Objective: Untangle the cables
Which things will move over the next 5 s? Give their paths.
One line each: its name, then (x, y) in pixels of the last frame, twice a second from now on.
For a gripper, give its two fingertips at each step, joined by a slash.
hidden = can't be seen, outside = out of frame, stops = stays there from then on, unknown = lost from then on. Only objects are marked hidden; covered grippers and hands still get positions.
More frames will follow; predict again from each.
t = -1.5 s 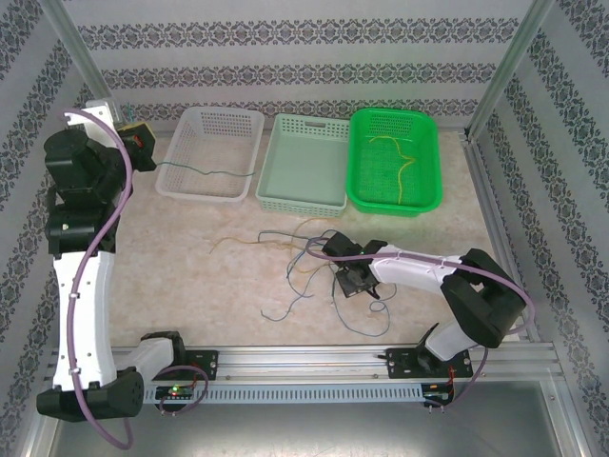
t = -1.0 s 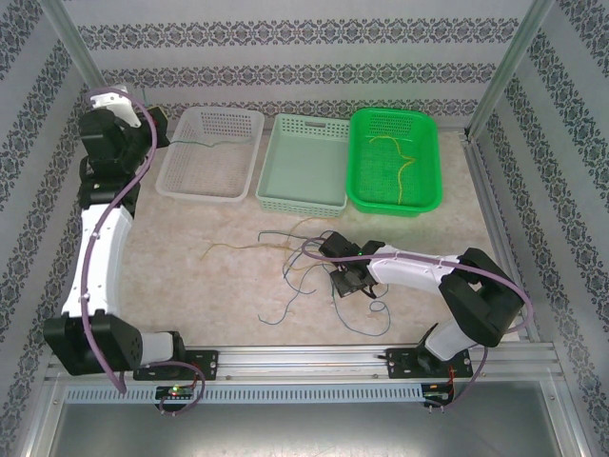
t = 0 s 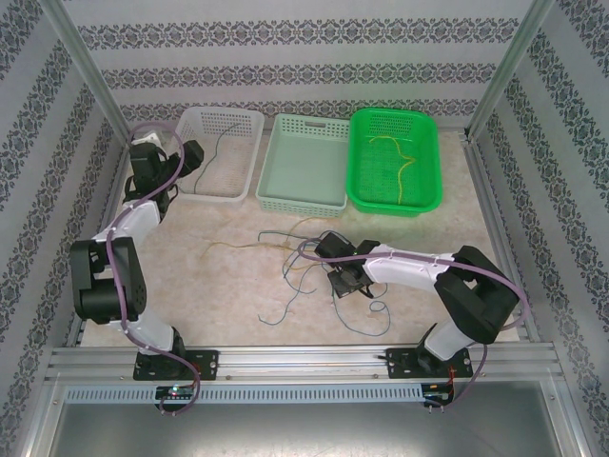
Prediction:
green cable: (304, 247) (306, 248) (308, 249) (309, 248) (307, 244) (305, 240) (306, 224) (280, 175) (252, 150) (236, 153) (245, 170)
robot's left gripper: (172, 158)/(196, 144) (152, 157)/(182, 141) (167, 194)/(194, 177) (176, 217)/(199, 197) (177, 219)/(200, 199) stops
robot's right gripper: (343, 283)/(344, 282) (327, 276)/(347, 265) (301, 244)/(317, 230) (278, 244)/(287, 232) (271, 244)/(279, 232) (274, 231)/(274, 231) (277, 197)/(277, 196) (264, 107)/(264, 107) (253, 120)/(253, 120) (241, 124)/(241, 124) (228, 137)/(241, 147)

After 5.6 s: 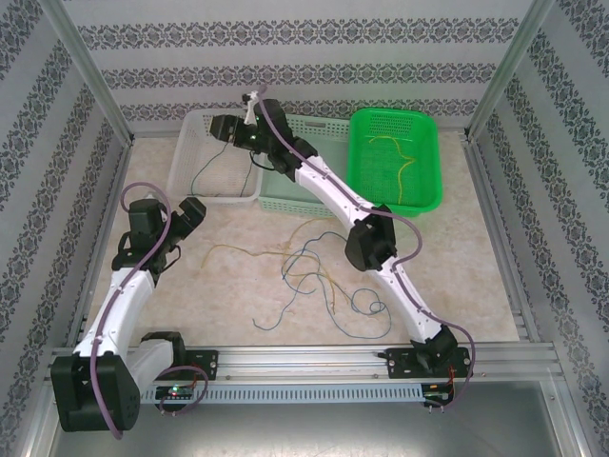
yellow cable: (279, 261) (279, 261) (279, 261) (279, 259) (278, 239) (283, 205) (302, 183) (316, 173) (328, 172) (342, 169) (359, 164)
yellow cable: (310, 264) (310, 264) (310, 264) (310, 264) (311, 265) (317, 268) (328, 268) (334, 268) stops
light blue cable: (331, 284) (331, 284) (331, 284) (331, 284) (328, 288) (326, 292) stops
robot's left gripper: (177, 228)/(199, 206) (179, 231)/(201, 209) (179, 231)/(201, 210) (178, 231)/(200, 210) (178, 231)/(200, 210) (178, 231)/(200, 210) (179, 232)/(201, 210) (233, 230)/(255, 215) (306, 222)/(324, 211) (324, 234)/(339, 223) (333, 235)/(336, 232)
robot's right gripper: (209, 123)/(224, 127) (262, 216)/(274, 204) (263, 258)/(270, 243) (265, 261)/(268, 248) (265, 242)/(265, 242) (273, 191)/(273, 191) (309, 155)/(310, 154) (328, 163)/(328, 162) (339, 163)/(340, 162) (342, 161)/(343, 160) (344, 159)/(344, 158)

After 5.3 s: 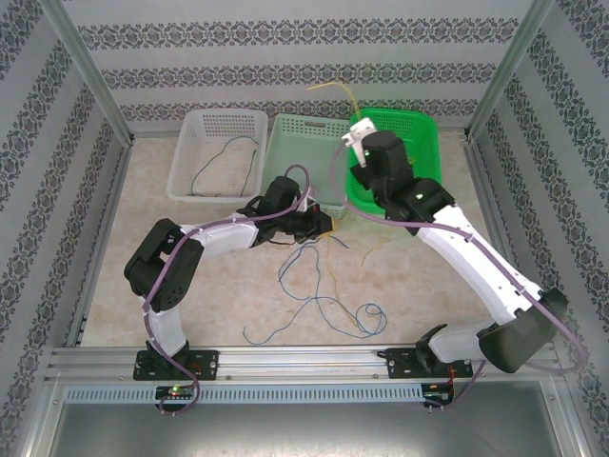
yellow cable: (369, 161) (415, 137) (409, 145) (406, 155) stops
yellow cable: (336, 264) (336, 262) (336, 261) (334, 255) (329, 240) (335, 192) (344, 167) (348, 163) (351, 160) (354, 156) (374, 129)
robot's left gripper: (336, 229)/(336, 229) (337, 227)/(338, 226) (337, 227)/(337, 227) (337, 227)/(337, 227) (333, 216)/(333, 216) (340, 194)/(340, 194) (343, 185)/(343, 185) (348, 179)/(348, 179) (354, 179)/(354, 179) (354, 178)/(354, 178) (340, 181)/(361, 178)
robot's right gripper: (371, 148)/(372, 147) (422, 128)/(423, 128) (412, 120)/(413, 120) (396, 159)/(411, 157) (399, 133)/(426, 133) (376, 182)/(396, 183) (347, 212)/(365, 205) (330, 214)/(347, 204) (331, 212)/(348, 204) (337, 210)/(340, 208) (356, 197)/(356, 197)

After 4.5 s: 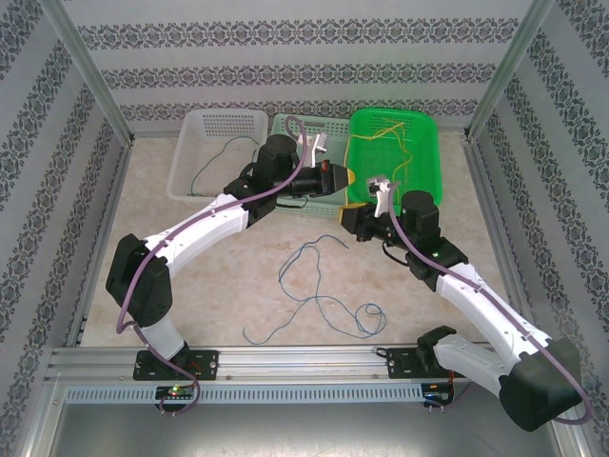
yellow cable: (354, 156) (374, 129) (383, 122) (378, 148) (374, 163) stops
light blue cable: (326, 297) (326, 297) (326, 297) (326, 297) (326, 297) (326, 297) (326, 297) (326, 297) (326, 297) (324, 298) (314, 293)
robot's left gripper: (354, 178)/(354, 178) (340, 181)/(361, 178) (305, 175)/(330, 173) (283, 183)/(309, 179) (280, 183)/(305, 179) (278, 188)/(305, 184) (259, 207)/(286, 198) (247, 216)/(272, 202) stops
robot's right gripper: (337, 210)/(340, 208) (356, 196)/(357, 196) (384, 133)/(384, 133) (380, 158)/(381, 158) (372, 176)/(384, 175) (371, 165)/(398, 164) (331, 238)/(352, 230) (324, 286)/(341, 278) (315, 311)/(331, 302) (318, 319)/(319, 318) (296, 285)/(297, 285)

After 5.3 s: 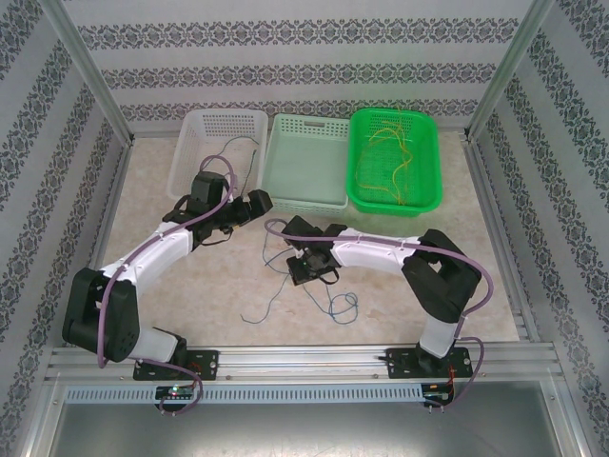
light blue cable: (305, 284) (310, 276) (312, 263) (320, 247) (324, 233) (331, 226) (339, 223) (343, 220) (345, 218) (346, 216) (353, 211)
dark blue cable: (299, 274) (302, 269) (305, 264) (310, 255) (315, 248) (322, 251) (326, 252) (328, 253) stops
robot's left gripper: (245, 217)/(270, 203) (248, 221)/(273, 210) (278, 229)/(299, 228) (290, 227)/(309, 227) (294, 224)/(312, 224) (320, 243)/(333, 249) (330, 259)/(340, 268) (323, 245)/(338, 256) (311, 240)/(331, 256) (327, 242)/(341, 255) (336, 250)/(337, 250)
robot's right gripper: (295, 276)/(296, 276) (312, 276)/(313, 275) (313, 257)/(313, 257) (334, 226)/(334, 225) (342, 205)/(342, 205) (346, 188)/(346, 187) (354, 179)/(354, 179) (361, 177)/(361, 177) (359, 176)/(359, 176) (357, 175)/(357, 175) (367, 172)/(367, 172)

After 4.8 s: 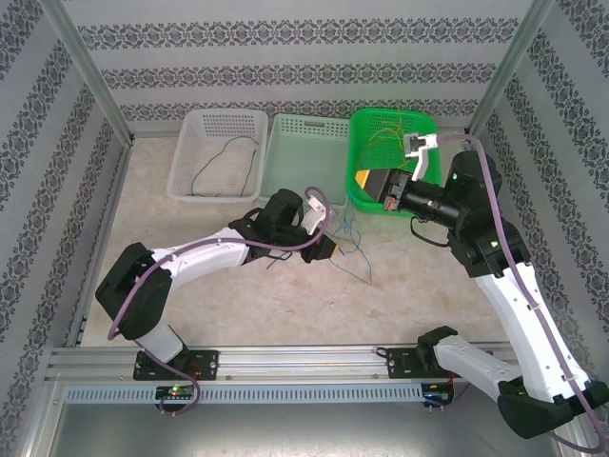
light blue cable: (346, 215) (367, 203) (393, 198) (388, 197) (376, 196) (360, 195) (366, 202) (365, 203) (364, 203) (358, 203) (360, 208)
robot's left gripper: (338, 248)/(339, 249) (327, 257)/(327, 257) (315, 261)/(315, 261) (298, 246)/(322, 264) (311, 216)/(335, 231) (320, 194)/(343, 213) (339, 204)/(355, 219) (345, 206)/(357, 216) (343, 205)/(351, 211) (345, 205)/(353, 211) (339, 200)/(339, 200)
robot's right gripper: (357, 175)/(358, 175) (395, 156)/(395, 156) (415, 147)/(416, 147) (390, 159)/(391, 159) (373, 160)/(373, 160) (364, 157)/(364, 157) (363, 158)/(363, 158) (361, 159)/(362, 159) (360, 160)/(361, 160) (360, 160)/(360, 161) (360, 168)/(360, 168)

